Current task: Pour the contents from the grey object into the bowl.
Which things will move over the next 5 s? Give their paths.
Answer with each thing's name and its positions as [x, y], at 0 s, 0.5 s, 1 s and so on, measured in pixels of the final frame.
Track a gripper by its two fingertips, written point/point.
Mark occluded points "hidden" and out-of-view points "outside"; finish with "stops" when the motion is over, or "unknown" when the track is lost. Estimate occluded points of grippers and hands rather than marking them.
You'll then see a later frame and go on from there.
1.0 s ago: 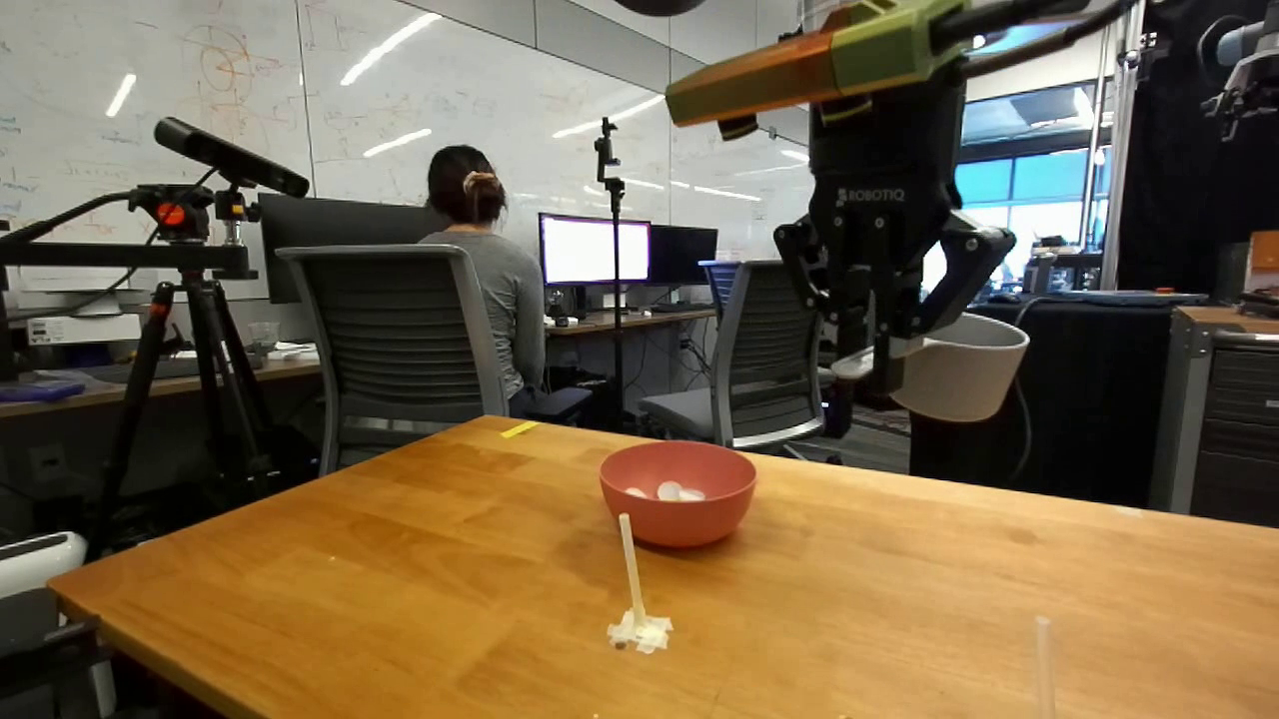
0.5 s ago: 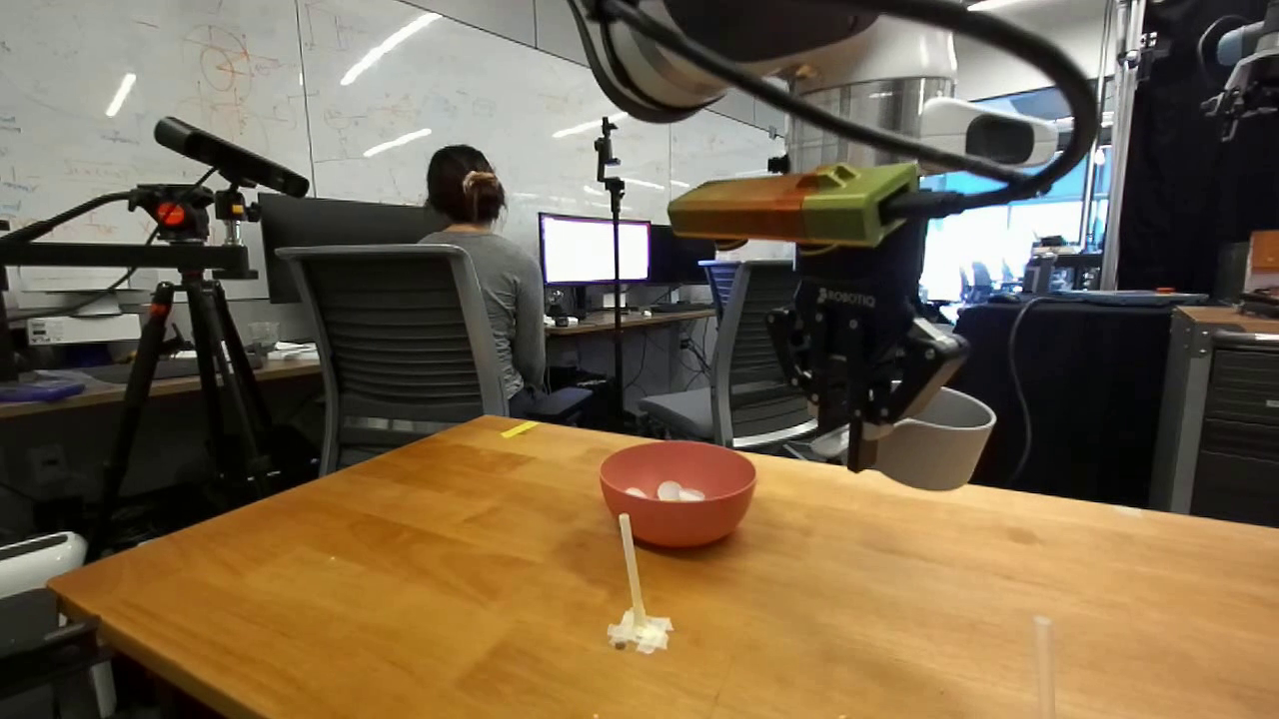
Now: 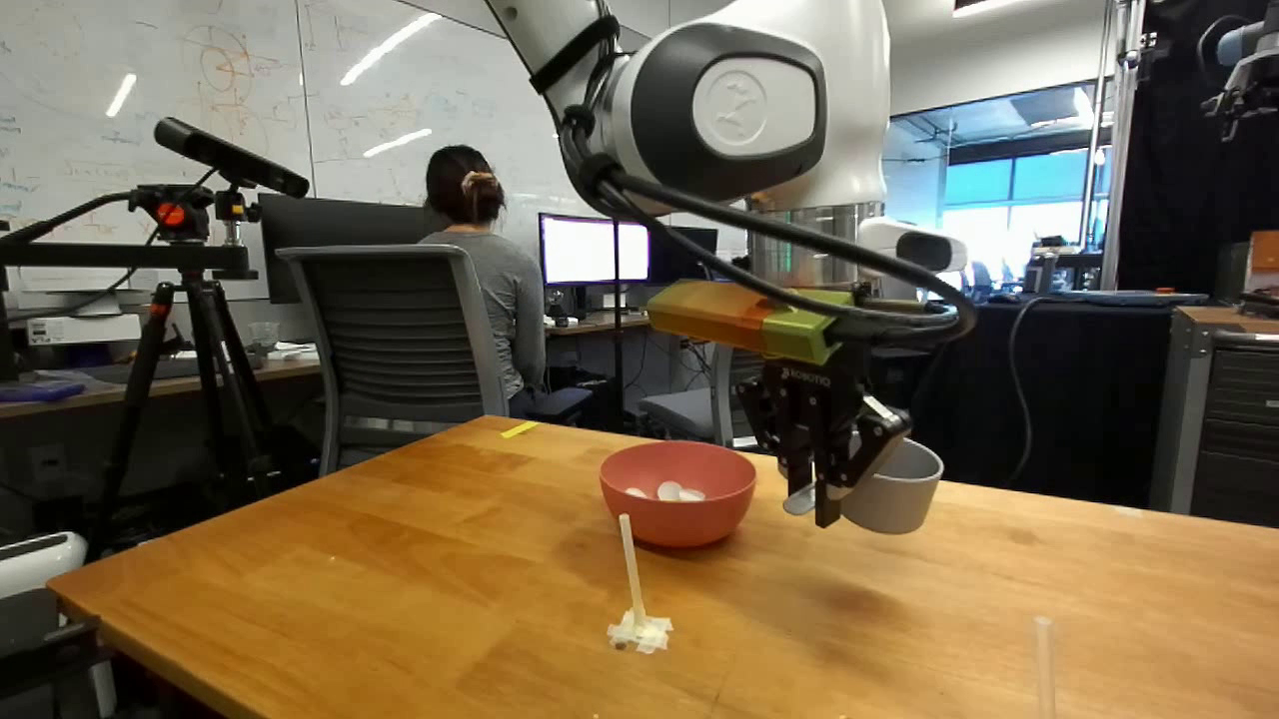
grey measuring cup: [877, 485] [870, 522] [865, 549] stops
gripper: [827, 522]/[804, 511] [819, 579]/[796, 568] [819, 592]/[796, 580] [828, 592]/[782, 570] [827, 570]/[766, 542] [820, 479]/[726, 448] [743, 386]/[649, 366] [584, 342]/[508, 322] [501, 312]/[434, 296] [467, 308]/[403, 292] [464, 307]/[401, 291]

